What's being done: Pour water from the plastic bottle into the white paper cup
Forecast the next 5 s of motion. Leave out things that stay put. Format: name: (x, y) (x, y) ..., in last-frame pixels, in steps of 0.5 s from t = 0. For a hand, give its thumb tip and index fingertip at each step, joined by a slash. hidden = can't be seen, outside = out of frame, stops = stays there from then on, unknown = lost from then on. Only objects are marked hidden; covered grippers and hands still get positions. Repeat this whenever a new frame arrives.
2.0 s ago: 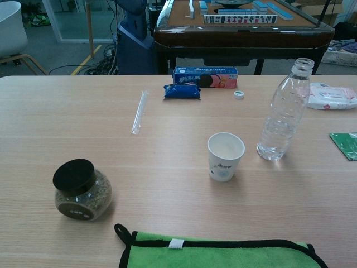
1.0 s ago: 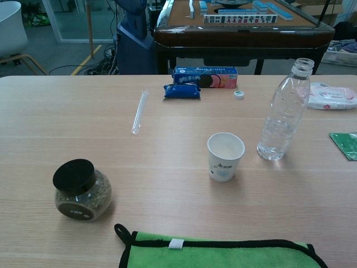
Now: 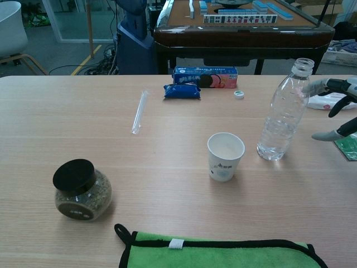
clear plastic bottle: (284, 112) (284, 112) (280, 113) (275, 115) (272, 116) (271, 115) (269, 110) (262, 110) (248, 115) (243, 114) (245, 107)
robot hand: (312, 136)/(302, 90) (291, 141)/(282, 98) (278, 146)/(267, 104) (269, 150)/(258, 108) (265, 151)/(254, 112) (262, 150)/(254, 114) (260, 144)/(254, 108) (258, 143)/(250, 105) (253, 145)/(239, 107) (258, 135)/(234, 99) (269, 122)/(239, 91)

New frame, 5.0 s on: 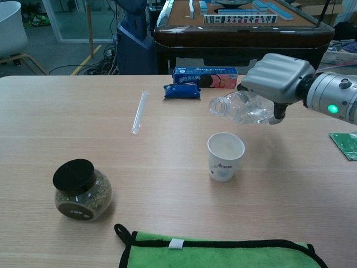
clear plastic bottle: (245, 107) (264, 107) (273, 111) (275, 116) (274, 119) (267, 121) (264, 118) (265, 116) (271, 114) (279, 109) (293, 107)
robot hand: (269, 122)/(239, 91) (290, 118)/(256, 91) (302, 118)/(265, 94) (305, 119)/(267, 99) (306, 120)/(268, 101) (299, 120)/(262, 104) (297, 116)/(260, 101) (297, 116)/(261, 99) (296, 123)/(265, 99) (292, 135)/(272, 100) (290, 143)/(282, 102)

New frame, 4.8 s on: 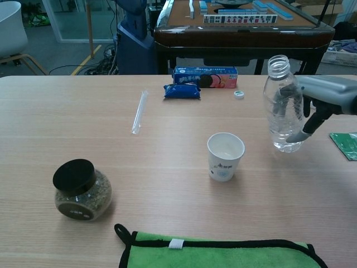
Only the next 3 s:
clear plastic bottle: (284, 105) (306, 110) (318, 119) (319, 123) stops
robot hand: (286, 141)/(275, 100) (296, 147)/(292, 106) (303, 155)/(301, 114) (310, 162)/(300, 119) (329, 159)/(309, 112) outside outside

